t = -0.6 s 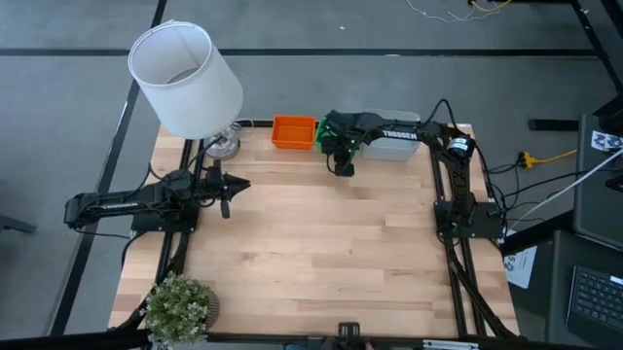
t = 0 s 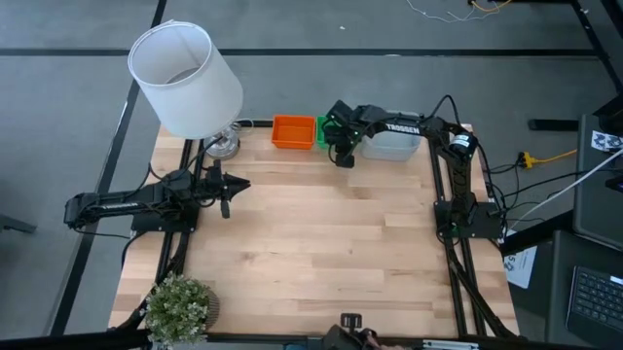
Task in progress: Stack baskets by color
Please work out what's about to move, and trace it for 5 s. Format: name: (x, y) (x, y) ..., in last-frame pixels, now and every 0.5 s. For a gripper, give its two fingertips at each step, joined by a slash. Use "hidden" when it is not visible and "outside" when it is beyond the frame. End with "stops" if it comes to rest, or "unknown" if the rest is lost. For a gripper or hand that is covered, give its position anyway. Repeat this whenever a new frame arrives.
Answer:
robot's right gripper: (336, 151)/(336, 146) (337, 158)/(337, 154) (342, 172)/(343, 167) (357, 182)/(357, 176) (363, 195)/(363, 190) (379, 209)/(378, 203) (395, 208)/(394, 202) (394, 214)/(393, 208) stops

